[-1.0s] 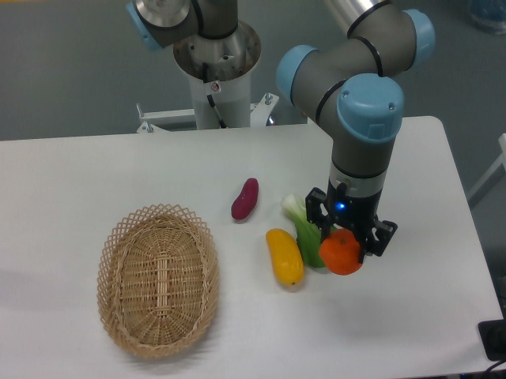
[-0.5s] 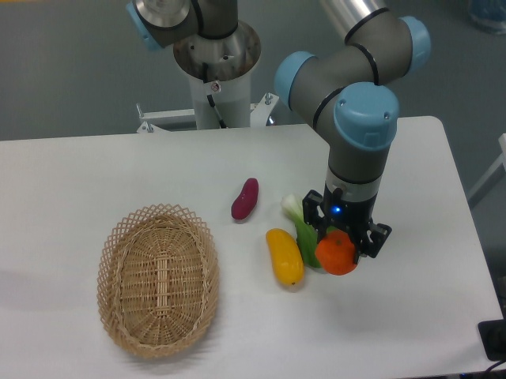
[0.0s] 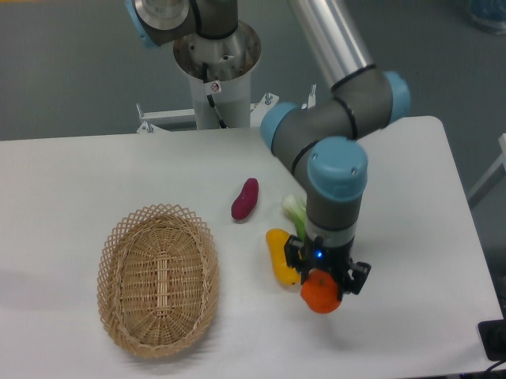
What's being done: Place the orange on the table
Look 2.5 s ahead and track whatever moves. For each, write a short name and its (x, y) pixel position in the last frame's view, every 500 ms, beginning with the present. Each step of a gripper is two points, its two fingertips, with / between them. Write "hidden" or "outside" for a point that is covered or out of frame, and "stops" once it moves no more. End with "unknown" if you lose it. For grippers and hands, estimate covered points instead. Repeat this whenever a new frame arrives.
orange: (321, 292) (301, 311) (283, 319) (276, 317) stops
gripper: (341, 293)/(308, 279) (316, 321)/(283, 309) (298, 322)/(265, 309) (295, 317)/(257, 301) (314, 323)/(269, 306) (378, 259)/(326, 240)

